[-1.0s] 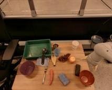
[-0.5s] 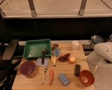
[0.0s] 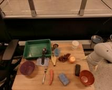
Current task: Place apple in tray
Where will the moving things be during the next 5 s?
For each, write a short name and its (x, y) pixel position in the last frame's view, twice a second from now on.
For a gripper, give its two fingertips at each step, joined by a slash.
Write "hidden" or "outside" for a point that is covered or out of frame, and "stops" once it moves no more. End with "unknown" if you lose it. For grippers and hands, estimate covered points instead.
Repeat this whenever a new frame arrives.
apple: (72, 60) (72, 60) (72, 60) (72, 60) (72, 60) (72, 60) (72, 60) (72, 60) (73, 60) (74, 55) (69, 53)
robot's right gripper: (91, 70)/(79, 61) (91, 70)/(79, 61) (91, 70)/(79, 61) (88, 68)/(76, 60) (78, 62)/(66, 56) (75, 60)/(65, 54) (76, 61)/(66, 55) (76, 63)/(67, 58) (73, 62)/(70, 60) (73, 57)/(72, 56) (67, 52)/(66, 52)

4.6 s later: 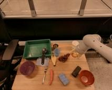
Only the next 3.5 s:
apple: (75, 54) (67, 53) (60, 51) (53, 48) (48, 44) (42, 45) (38, 47) (38, 51)
robot's right gripper: (73, 56)/(72, 55) (64, 52)/(63, 51) (54, 52)/(53, 51) (54, 52)/(53, 51) (47, 46)/(46, 46) (44, 47)/(38, 46) (42, 49)/(31, 48) (40, 51)/(29, 50)

